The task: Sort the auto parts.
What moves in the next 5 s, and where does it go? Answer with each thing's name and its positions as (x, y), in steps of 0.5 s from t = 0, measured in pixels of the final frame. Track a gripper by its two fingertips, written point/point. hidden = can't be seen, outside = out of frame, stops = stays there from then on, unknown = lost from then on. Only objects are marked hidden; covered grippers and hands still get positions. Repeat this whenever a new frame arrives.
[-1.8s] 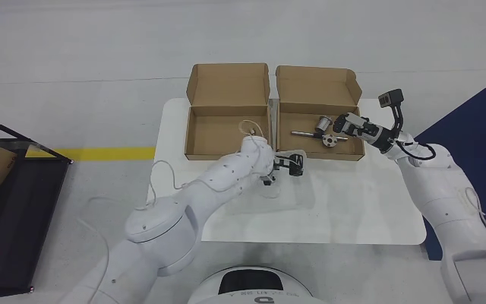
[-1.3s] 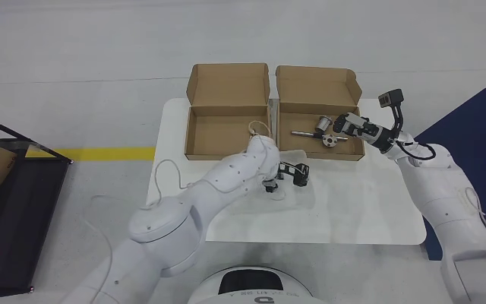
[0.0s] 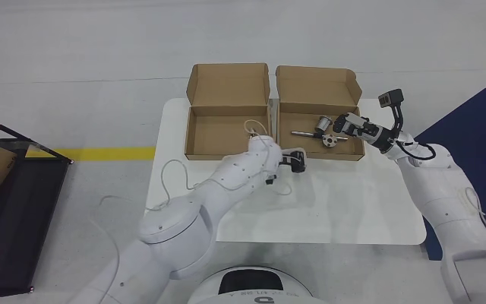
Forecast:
left gripper: (271, 161)/(271, 182) (274, 163)/(274, 183) (275, 154)/(281, 174) (260, 147)/(269, 170) (246, 140)/(256, 165) (237, 132)/(248, 158) (207, 115)/(224, 136) (183, 109)/(210, 138) stops
right gripper: (335, 122)/(334, 125) (335, 122)/(334, 125) (335, 122)/(334, 125) (330, 127)/(330, 132) (325, 133)/(325, 138) (307, 144)/(310, 147) (272, 165)/(279, 165) (260, 176)/(265, 176) (256, 175)/(262, 175) (260, 166)/(266, 166) (261, 162)/(268, 162)

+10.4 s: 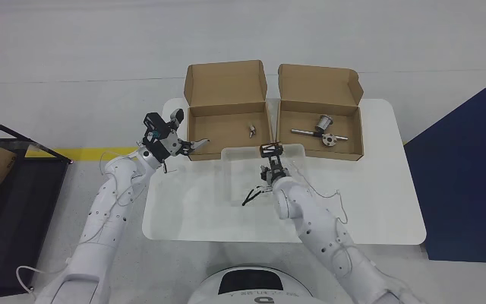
right gripper: (262, 166)/(267, 166) (267, 162)/(272, 162) (267, 162)/(272, 162) (268, 160)/(272, 160) (268, 162)/(271, 162) (269, 163)/(271, 163) (268, 167)/(271, 167) (269, 167)/(272, 167) (268, 165)/(270, 165) (271, 160)/(272, 163) (270, 154)/(270, 157)

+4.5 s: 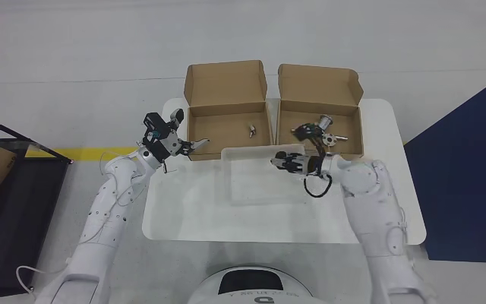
small metal screw: (271, 162) (270, 155) (278, 134) (281, 119) (280, 109) (278, 100) (274, 92) (250, 105) (233, 119) hidden (259, 128)
right gripper: (271, 160)/(272, 163) (270, 154)/(270, 157) (278, 132)/(279, 135) (281, 118)/(282, 121) (281, 107)/(280, 111) (279, 98)/(278, 102) (274, 90)/(273, 94) (250, 104)/(250, 107) (229, 119)/(237, 123) (231, 113)/(247, 121) (250, 96)/(258, 113)

